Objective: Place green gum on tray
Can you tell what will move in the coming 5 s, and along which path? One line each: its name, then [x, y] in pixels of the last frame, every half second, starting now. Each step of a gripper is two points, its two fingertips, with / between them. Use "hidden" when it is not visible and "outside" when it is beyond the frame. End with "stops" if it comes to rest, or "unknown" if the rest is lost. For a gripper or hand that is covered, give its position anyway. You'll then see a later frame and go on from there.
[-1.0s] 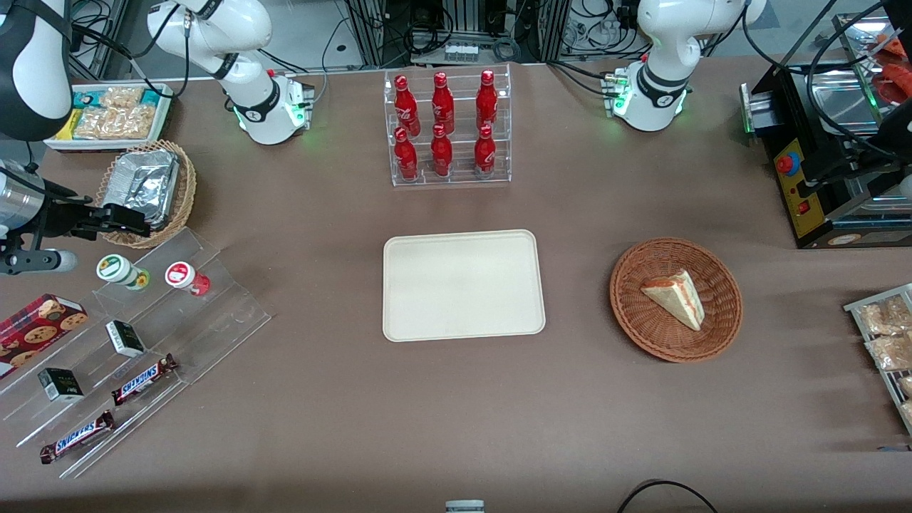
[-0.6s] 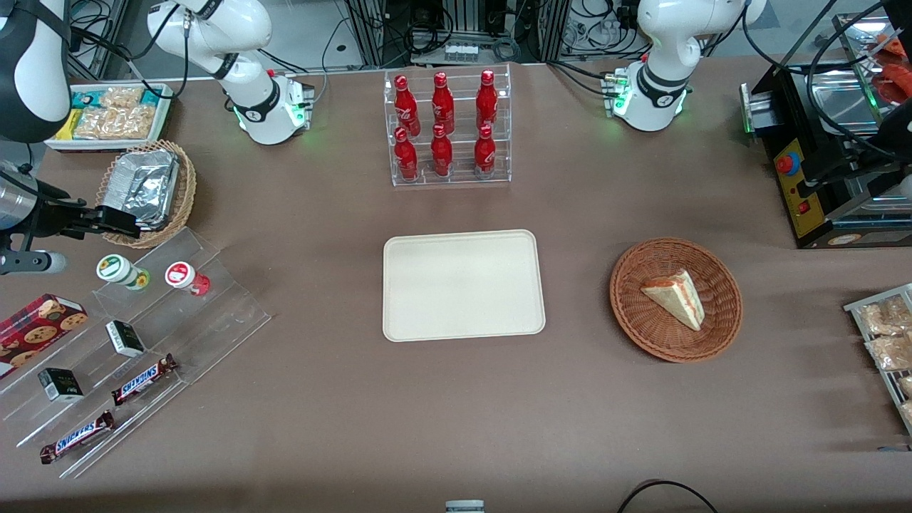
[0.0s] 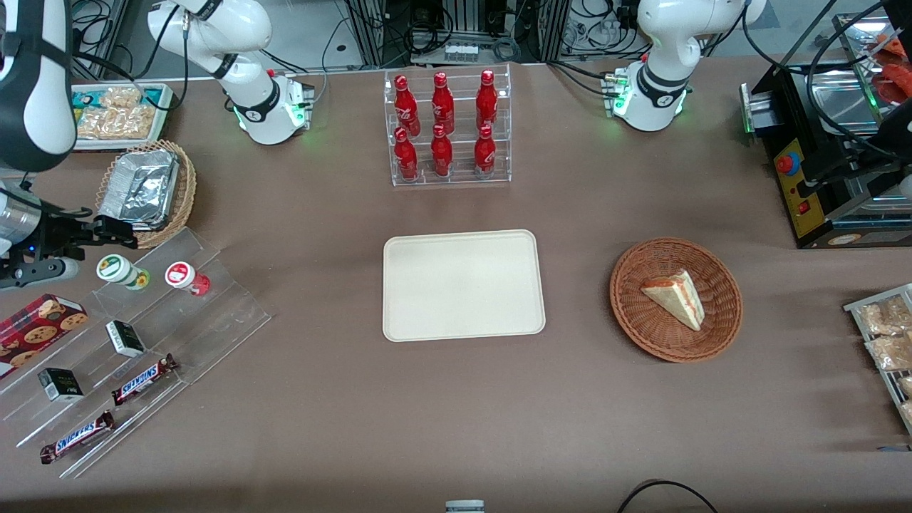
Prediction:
green gum bottle with white lid: [123, 272] [123, 272] [123, 272] [123, 272] [124, 274] [133, 280] [184, 285] [271, 281] hidden hidden hidden
gripper: [85, 256]/[134, 245] [80, 279]/[124, 253] [81, 284]/[121, 256] [96, 288]/[135, 261] [107, 283]/[135, 262] [113, 287]/[137, 271] [164, 293]/[189, 277] [264, 280]/[288, 269] [355, 266]/[380, 261] [421, 267]/[445, 265] [451, 263]/[473, 262]

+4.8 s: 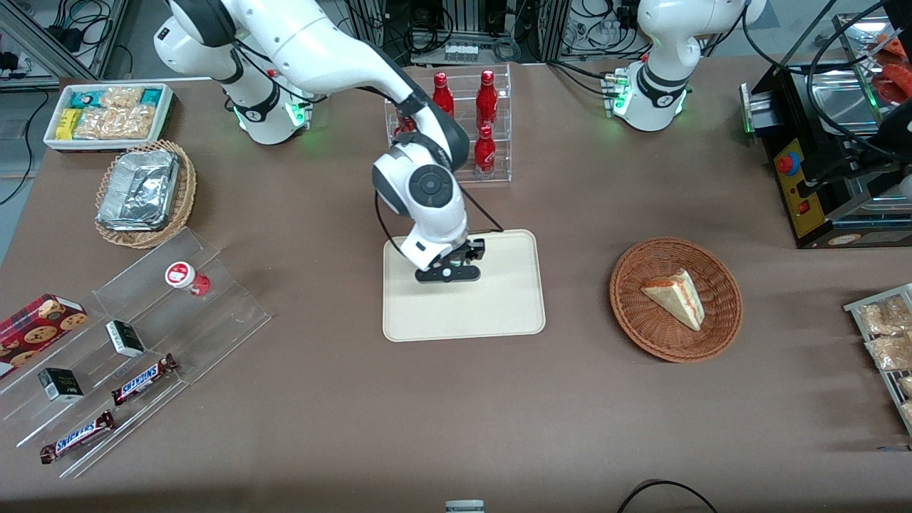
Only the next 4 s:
gripper: [446, 264]/[469, 262] [450, 268]/[473, 266] [448, 272]/[474, 270] [441, 275]/[477, 271] [442, 275]/[480, 271] [405, 274]/[446, 267] [348, 282]/[391, 273] [235, 308]/[281, 301] [157, 301]/[203, 298]

